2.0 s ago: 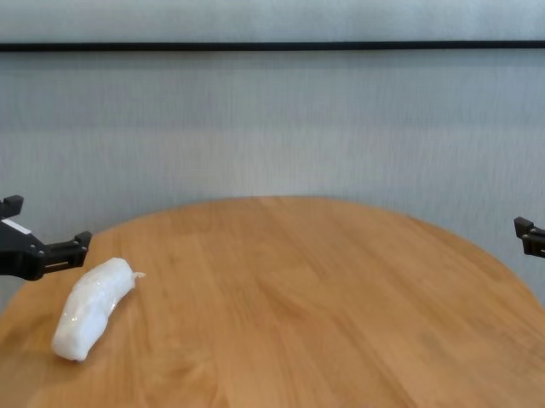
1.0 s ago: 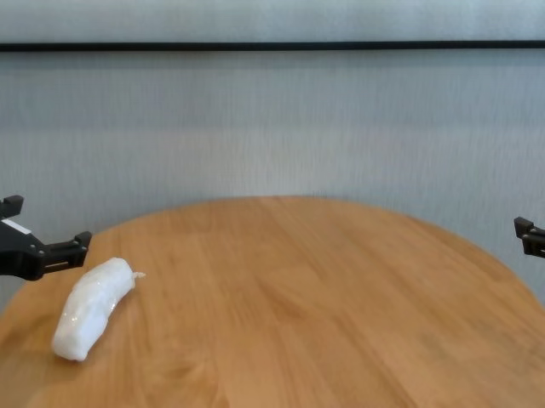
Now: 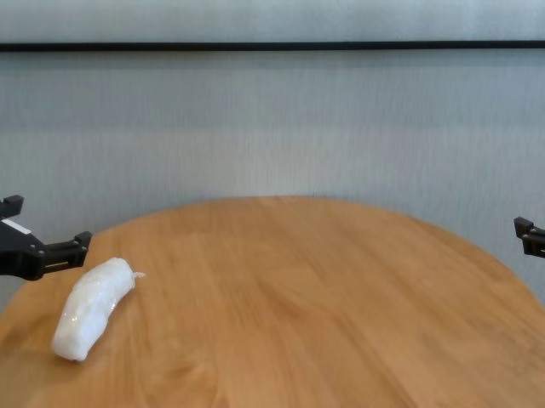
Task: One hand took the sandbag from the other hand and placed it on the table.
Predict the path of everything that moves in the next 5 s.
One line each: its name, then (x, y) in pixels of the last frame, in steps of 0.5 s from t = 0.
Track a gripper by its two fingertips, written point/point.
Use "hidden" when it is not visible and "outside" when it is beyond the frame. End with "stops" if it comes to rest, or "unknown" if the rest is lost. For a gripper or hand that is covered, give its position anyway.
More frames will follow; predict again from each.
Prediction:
white plastic-wrapped sandbag: (92, 307) (92, 307) (92, 307) (92, 307) (92, 307) (89, 307) (84, 309) stops
robot's left gripper: (21, 191)/(84, 226) (32, 203)/(90, 238) (46, 214)/(101, 244) (56, 223)/(108, 251) (62, 243)/(113, 271) (65, 262)/(115, 289) (63, 274)/(114, 301) (65, 280)/(115, 307) (66, 278)/(115, 306) (66, 278)/(115, 304) (71, 280)/(111, 302)

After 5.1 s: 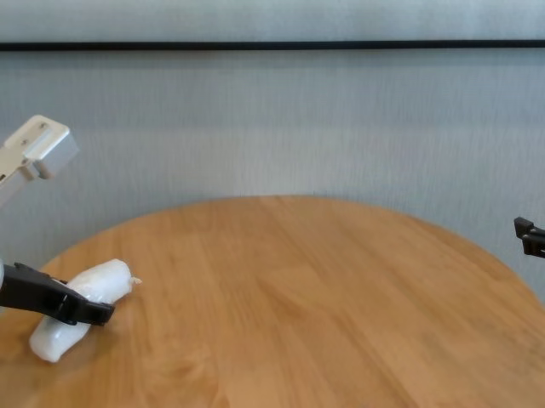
white plastic-wrapped sandbag: (81, 308) (82, 306) (82, 306) (82, 306) (82, 306) (82, 306) (80, 305) (78, 301) (78, 291) (77, 259) (84, 212)
robot's left gripper: (72, 280)/(109, 301) (76, 283)/(104, 298) (77, 284)/(103, 298) (77, 284)/(103, 298) (77, 284)/(103, 298) (77, 284)/(103, 298) (76, 283)/(101, 297) (73, 279)/(99, 294) (73, 268)/(99, 284) (72, 238)/(98, 254) (77, 190)/(105, 206)

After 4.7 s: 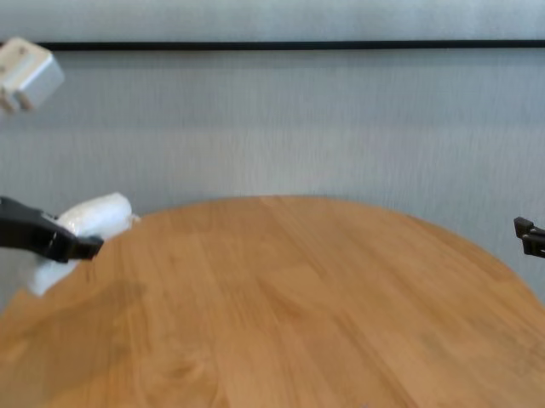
white plastic-wrapped sandbag: (76, 241) (89, 193) (103, 146) (124, 104) (171, 85) (218, 66) (249, 67) (271, 75) (280, 79) (283, 80) (286, 82)
robot's left gripper: (73, 220)/(100, 235) (80, 172)/(108, 188) (89, 127)/(117, 144) (121, 77)/(148, 96) (172, 44)/(198, 65) (219, 33)/(243, 56) (254, 36)/(276, 62) (278, 43)/(297, 70) (289, 49)/(307, 77) (295, 50)/(313, 78) (295, 51)/(313, 79)

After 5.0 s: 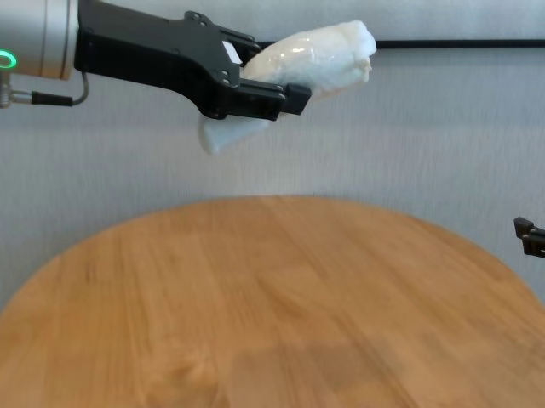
robot's right gripper: (512, 226)/outside (512, 226)/outside (512, 226)/outside (512, 226)/outside (512, 227)/outside (506, 256)/outside (480, 297)/(527, 263) (460, 284)/(497, 264) (445, 276)/(476, 268) (433, 261)/(463, 267) (413, 241)/(444, 251)

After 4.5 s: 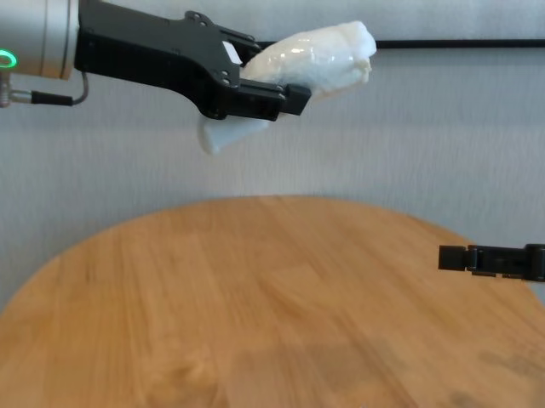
robot's right gripper: (433, 261)/(463, 267) (413, 241)/(444, 251) (391, 205)/(420, 223) (381, 163)/(406, 193) (393, 118)/(412, 157) (396, 80)/(412, 125) (396, 44)/(409, 95) (399, 13)/(408, 72) (397, 0)/(403, 64) (390, 0)/(396, 65) (370, 4)/(378, 70)

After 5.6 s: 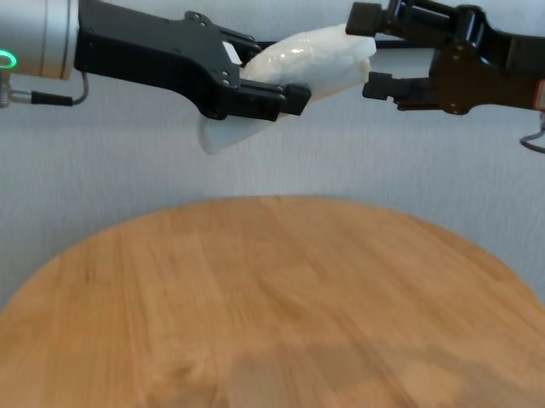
robot's right gripper: (347, 11)/(359, 76) (335, 16)/(349, 80) (325, 11)/(340, 76) (315, 9)/(331, 75) (310, 14)/(328, 79) (307, 20)/(326, 83) (303, 24)/(324, 86) (303, 26)/(324, 88) (303, 25)/(324, 87) (302, 22)/(323, 85) (298, 24)/(318, 87)

